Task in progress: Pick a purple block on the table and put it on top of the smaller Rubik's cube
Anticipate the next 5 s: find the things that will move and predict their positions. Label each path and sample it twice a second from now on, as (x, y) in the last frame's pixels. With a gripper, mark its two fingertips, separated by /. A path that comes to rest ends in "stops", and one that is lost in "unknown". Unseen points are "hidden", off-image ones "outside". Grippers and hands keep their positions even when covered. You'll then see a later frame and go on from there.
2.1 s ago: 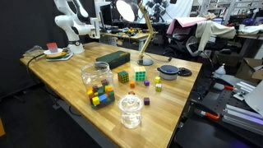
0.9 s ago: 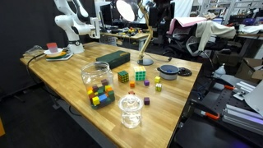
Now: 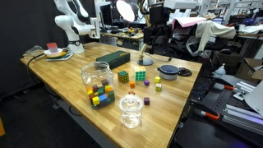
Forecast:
gripper: (164, 48)/(152, 53) (161, 53)/(148, 57) (161, 54)/(148, 58) (152, 67)/(140, 70) (149, 71)/(137, 75) (149, 72)/(137, 76) (150, 73)/(137, 77) (150, 76)/(138, 80) (151, 80)/(139, 82) (148, 82)/(141, 83) (144, 79)/(141, 79)

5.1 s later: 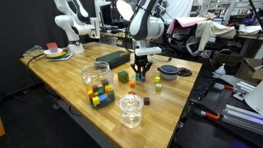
purple block: (143, 79) (137, 71) (129, 64) (128, 64) (127, 65) (125, 68) (124, 68) (123, 69) (123, 69) stops
gripper: (144, 78)/(141, 78) (138, 70)/(135, 70) (131, 62)/(127, 63) (128, 63)/(125, 64) (128, 63)/(125, 64) (125, 67)/(122, 68) (121, 67)/(118, 68) (123, 66)/(120, 67) (123, 68)/(120, 69) stops

